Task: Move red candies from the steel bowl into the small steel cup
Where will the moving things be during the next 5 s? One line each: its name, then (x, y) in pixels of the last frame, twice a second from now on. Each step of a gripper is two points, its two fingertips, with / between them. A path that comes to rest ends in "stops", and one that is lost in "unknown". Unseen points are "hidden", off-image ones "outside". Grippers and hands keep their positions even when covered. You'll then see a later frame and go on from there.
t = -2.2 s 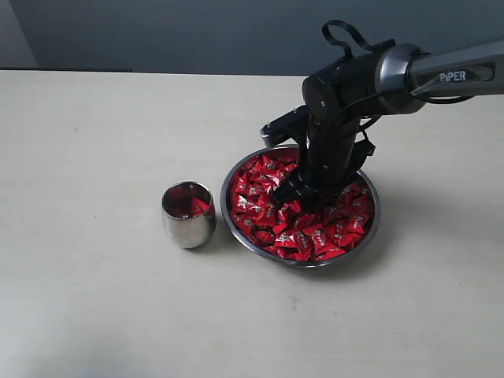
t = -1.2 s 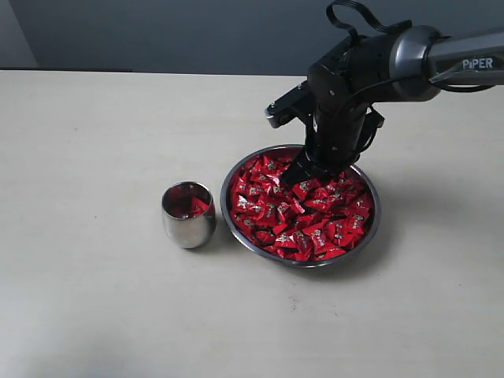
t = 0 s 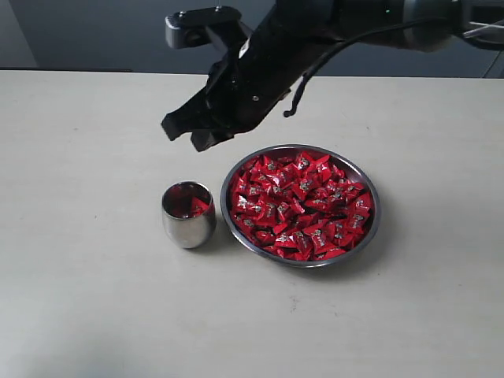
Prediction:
robot's right gripper: (190, 146)/(200, 142) (164, 193)/(175, 188) (174, 207)/(184, 201) (165, 208)/(189, 194) (245, 117)/(269, 102) (329, 166)/(354, 157) (318, 181)/(345, 181) (325, 198)/(352, 207) (320, 177)/(343, 195) (318, 165)/(341, 180) (329, 184)/(351, 202)

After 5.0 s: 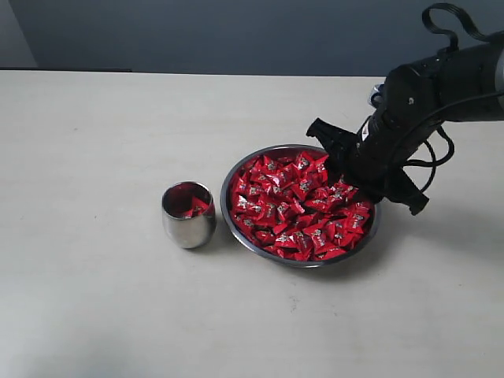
robot's right gripper: (329, 184)/(351, 202) (323, 184)/(345, 201) (328, 194)/(351, 210) (319, 186)/(341, 204) (312, 179)/(332, 197) (316, 184)/(337, 202) (313, 193)/(334, 210) (323, 189)/(346, 205) (325, 188)/(349, 203) (320, 188)/(344, 201) (320, 208)/(348, 208)

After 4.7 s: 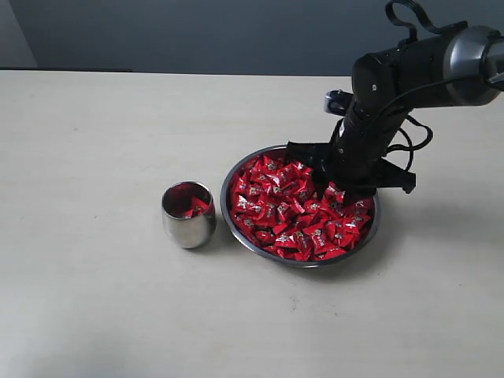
red wrapped candy: (335, 206) (340, 208) (340, 208) (340, 208) (341, 209) (339, 211) (333, 210) (314, 195) (280, 176) (195, 156) (192, 182)
robot's right gripper: (315, 196)/(342, 203) (323, 212)/(349, 209) (331, 213)/(353, 202) (330, 221)/(351, 209) (322, 214)/(343, 202) (322, 221)/(342, 209) (326, 218)/(338, 212) (316, 180)/(327, 174) (261, 179)/(274, 178) (159, 163)/(174, 160) (165, 189)/(179, 184)

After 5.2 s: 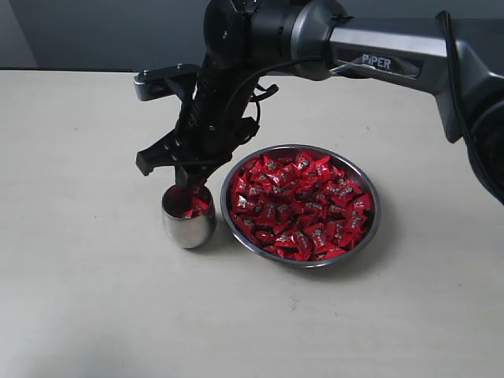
red wrapped candy: (191, 191) (193, 198) stops
robot's right gripper: (173, 191)/(187, 186) (169, 197)/(193, 187) (189, 116)/(214, 105) (294, 85)/(320, 78) (320, 161)/(346, 154) (304, 130)/(324, 116) (287, 134)/(308, 123) (257, 186)/(283, 187) (251, 213)/(269, 214) (245, 213)/(274, 215) (246, 218)/(275, 222)

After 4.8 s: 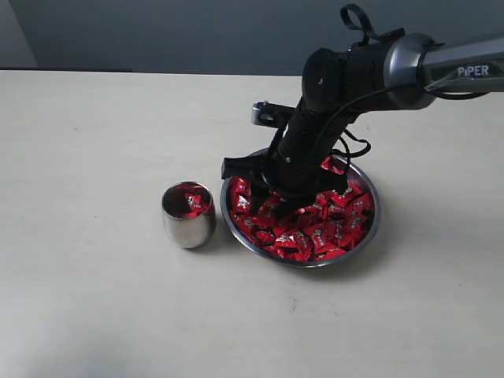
red wrapped candy: (268, 210) (269, 214) (269, 215) (270, 184) (197, 166) (183, 187) (184, 201) (179, 208) stops
robot's right gripper: (245, 213)/(274, 217) (248, 220)/(273, 224) (254, 223)/(268, 225) (258, 190)/(272, 191) (166, 139)/(182, 138) (163, 197)/(178, 193) (164, 201)/(178, 195) (157, 203)/(184, 194) (197, 129)/(221, 115) (225, 114)/(248, 98) (334, 149)/(359, 135)

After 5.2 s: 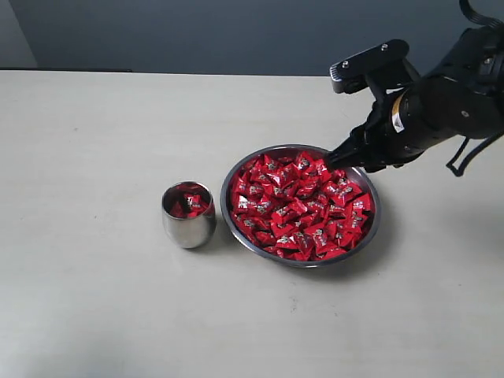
robot's right gripper: (352, 161)/(378, 150) (327, 178)/(352, 172) (324, 178)/(349, 173) (322, 188)/(347, 182) (303, 207)/(329, 210) (287, 201)/(312, 208) (268, 198)/(292, 211) (296, 227)/(317, 245) (296, 212)/(317, 229) (293, 214)/(314, 231) (286, 205)/(306, 222)

